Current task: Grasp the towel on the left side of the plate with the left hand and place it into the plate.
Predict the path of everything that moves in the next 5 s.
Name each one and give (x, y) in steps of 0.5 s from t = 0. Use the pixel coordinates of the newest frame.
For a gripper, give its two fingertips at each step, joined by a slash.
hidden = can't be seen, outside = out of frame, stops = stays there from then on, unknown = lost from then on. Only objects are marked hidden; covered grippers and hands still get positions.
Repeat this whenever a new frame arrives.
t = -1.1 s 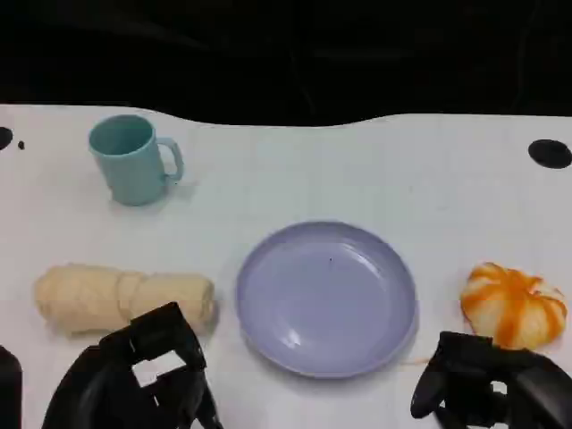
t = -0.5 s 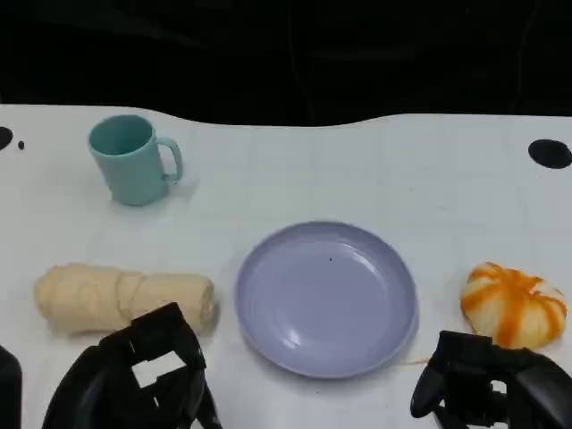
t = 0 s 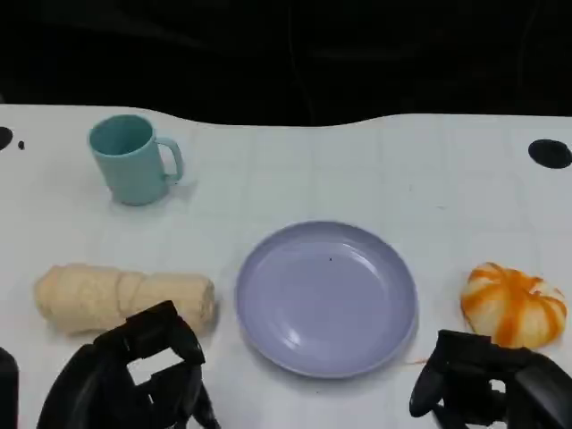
rolled beige towel: (125, 300) (125, 300) (125, 300) (125, 300) (123, 300) (113, 299) (157, 271) (201, 242) (240, 234) (273, 256) (306, 278)
left gripper: (201, 361)/(217, 427) (212, 293)/(199, 356) (187, 242)/(176, 350) (176, 229)/(148, 335) (169, 259)/(143, 344) (159, 273)/(143, 322) (194, 241)/(178, 296) (230, 209)/(213, 271) (268, 194)/(249, 265) (311, 205)/(285, 288) (353, 216)/(322, 311)
right gripper: (415, 414)/(452, 427) (411, 415)/(449, 427) (408, 410)/(445, 427) (412, 407)/(450, 427) (413, 411)/(450, 427) (412, 417)/(450, 427) (409, 418)/(448, 427) (406, 419)/(445, 427) (404, 421)/(443, 427) (403, 423)/(442, 427) (403, 426)/(442, 427)

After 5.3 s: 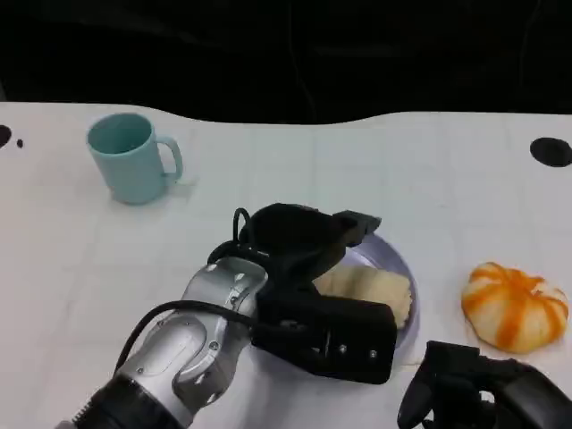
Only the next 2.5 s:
left gripper: (379, 223)/(344, 324) (340, 248)/(309, 329) (301, 273)/(275, 334) (264, 301)/(248, 352) (232, 333)/(232, 391) (199, 365)/(217, 427)
right gripper: (402, 427)/(442, 427) (404, 427)/(443, 427) (405, 427)/(444, 427) (408, 427)/(447, 427) (415, 422)/(453, 427) (421, 416)/(459, 427)

